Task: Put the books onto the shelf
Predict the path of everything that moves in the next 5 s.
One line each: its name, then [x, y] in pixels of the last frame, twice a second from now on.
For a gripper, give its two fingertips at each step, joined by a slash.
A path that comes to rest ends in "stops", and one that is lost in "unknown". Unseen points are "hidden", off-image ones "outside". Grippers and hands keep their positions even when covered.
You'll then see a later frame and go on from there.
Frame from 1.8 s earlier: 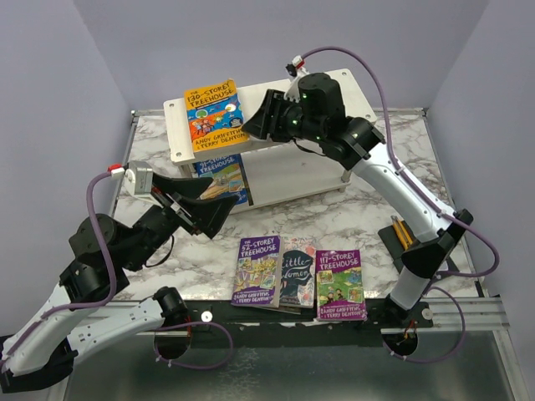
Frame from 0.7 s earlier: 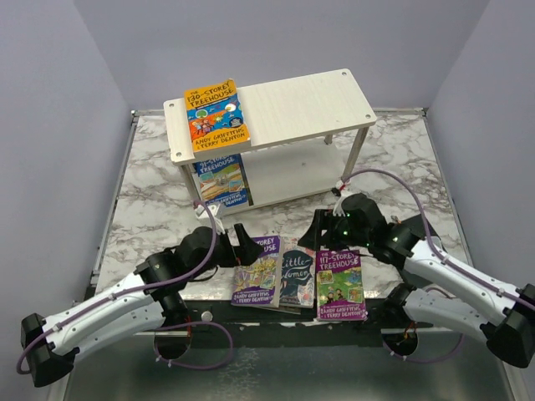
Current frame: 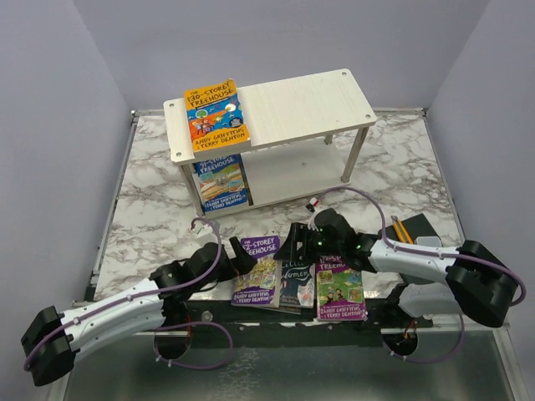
purple 52-Storey Treehouse book: [257, 271] [259, 269] [263, 271] [281, 267] [288, 255] [288, 247] [283, 239] [283, 229] [276, 210] [271, 198] [273, 176]
robot's left gripper: [233, 267]/[256, 261] [243, 265]/[260, 260] [248, 266]/[262, 262] [253, 246]/[274, 245] [263, 241]/[280, 246] [275, 248]/[278, 260] [276, 255]/[276, 257] [275, 244]/[276, 247] [271, 223]/[272, 225] [270, 216]/[271, 218] [264, 206]/[267, 211]
robot's right gripper: [275, 256]/[290, 258] [267, 256]/[280, 259] [276, 262]/[277, 263] [292, 255]/[295, 256] [307, 237]/[308, 237] [303, 235]/[304, 234] [299, 227]/[300, 225] [297, 230]/[301, 220] [291, 241]/[292, 234] [294, 234]/[294, 231] [295, 222]/[295, 221]

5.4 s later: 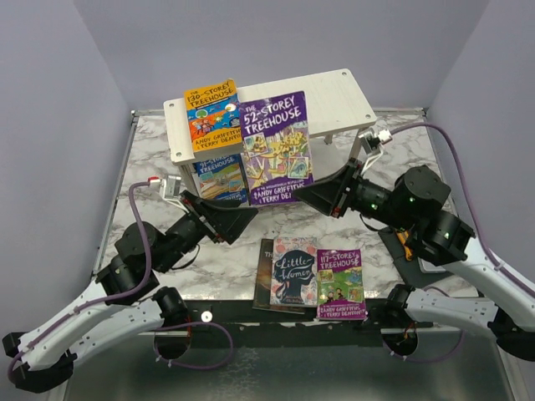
purple 52-Storey Treehouse book: [277, 150] [234, 107] [205, 94] [212, 101] [208, 107] stops
robot's left gripper: [240, 200]/[256, 207] [226, 214]/[249, 225] [223, 224]/[245, 236] [213, 222]/[234, 235] [213, 222]/[234, 235] [213, 222]/[235, 234] [214, 222]/[236, 234] [214, 222]/[236, 234] [214, 222]/[236, 234] [223, 180]/[250, 194] [192, 109]/[236, 109]
robot's right gripper: [294, 190]/[295, 188] [254, 149]/[257, 147] [223, 127]/[226, 128] [226, 126]/[228, 128] [223, 130]/[226, 132] [227, 128]/[229, 130] [226, 127]/[231, 132] [233, 125]/[240, 131] [248, 117]/[258, 121] [265, 120]/[276, 123] [279, 130]/[290, 131]

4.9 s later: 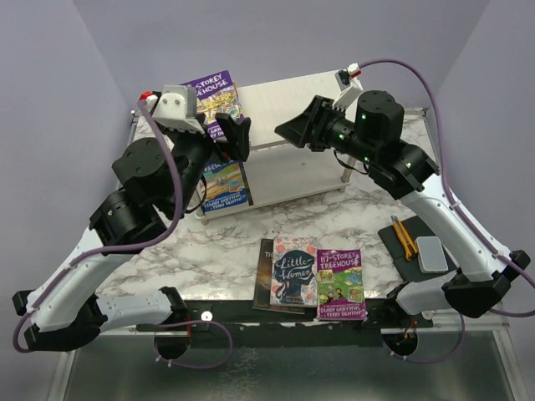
robot's left gripper: [204, 113]/[245, 117] [139, 107]/[177, 98] [141, 100]/[149, 97] [163, 102]/[163, 102] [174, 104]/[174, 104] [177, 102]/[177, 102] [177, 101]/[177, 101] [176, 94]/[176, 94] stops
robot's right gripper: [278, 128]/[289, 129] [286, 146]/[296, 145] [292, 153]/[299, 152] [291, 155]/[299, 154] [290, 155]/[298, 154] [289, 157]/[297, 156] [289, 157]/[296, 157] [288, 145]/[290, 145] [271, 127]/[271, 127] [261, 127]/[261, 127] [253, 128]/[253, 128]

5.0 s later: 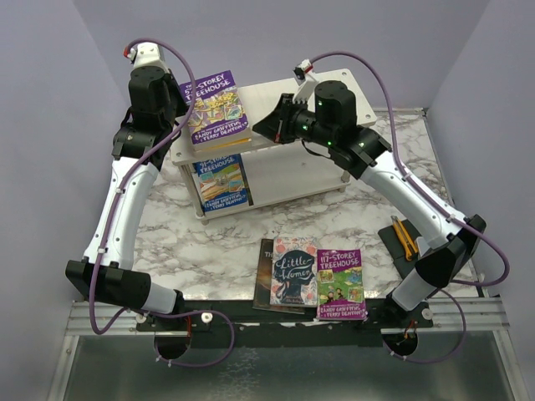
robot's left gripper: [176, 92]/[176, 92] [178, 92]/[178, 92] [177, 95]/[177, 95] [180, 114]/[180, 114] [187, 122]/[187, 122] [178, 128]/[182, 127] [164, 160]/[185, 158] [214, 202]/[232, 203] [247, 244]/[266, 244] [254, 265]/[275, 263] [267, 269]/[284, 267]
robot's right gripper: [253, 128]/[253, 128] [248, 131]/[248, 131] [271, 126]/[271, 126] [281, 131]/[281, 131] [281, 134]/[281, 134] [290, 136]/[292, 136] [310, 176]/[331, 174] [322, 234]/[346, 234] [306, 245]/[328, 246] [303, 243]/[323, 245] [301, 244]/[316, 245]

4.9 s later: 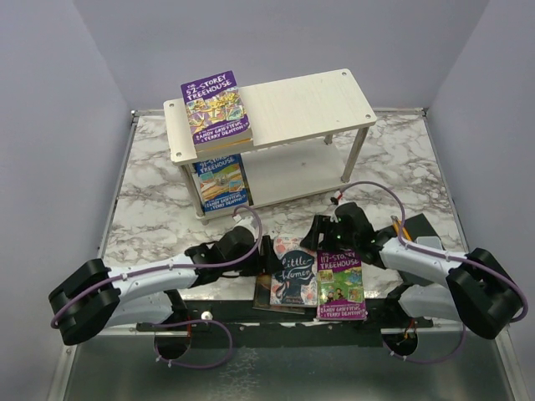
floral Little Women book: [294, 272] [293, 273] [294, 272] [299, 269] [299, 256] [300, 246] [298, 245] [293, 242] [290, 232] [288, 220] [286, 211]
robot's left gripper: [265, 268]/[284, 267] [270, 269]/[280, 268] [270, 268]/[283, 267] [269, 262]/[288, 261] [281, 254]/[294, 255] [287, 254]/[292, 257] [289, 255]/[290, 256] [284, 253]/[285, 254] [282, 245]/[282, 247] [282, 233]/[283, 234] [281, 221]/[282, 223]
robot's right gripper: [301, 244]/[317, 245] [305, 245]/[310, 246] [309, 243]/[309, 243] [316, 240]/[317, 240] [318, 224]/[318, 224] [321, 212]/[322, 212] [320, 210]/[320, 210] [319, 217]/[327, 212] [312, 244]/[317, 237] [312, 247]/[311, 238] [309, 239]/[308, 237]

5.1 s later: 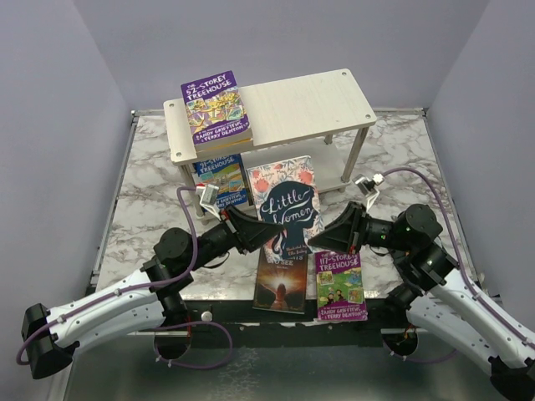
floral Little Women book: [286, 210] [296, 205] [308, 208] [306, 200] [300, 150] [285, 109] [281, 98] [277, 103] stops
robot's left gripper: [281, 221]/[282, 223] [278, 217]/[283, 221] [248, 222]/[264, 226] [220, 219]/[244, 227] [218, 221]/[243, 231] [215, 222]/[239, 233] stops
robot's right gripper: [309, 238]/[309, 237] [316, 234]/[316, 232] [320, 236]/[322, 236] [322, 227]/[324, 226] [314, 181]/[317, 180] [302, 131]/[305, 131] [298, 123]/[301, 124] [295, 124]/[298, 126] [298, 113]/[311, 117] [301, 107]/[313, 109] [299, 110]/[304, 111]

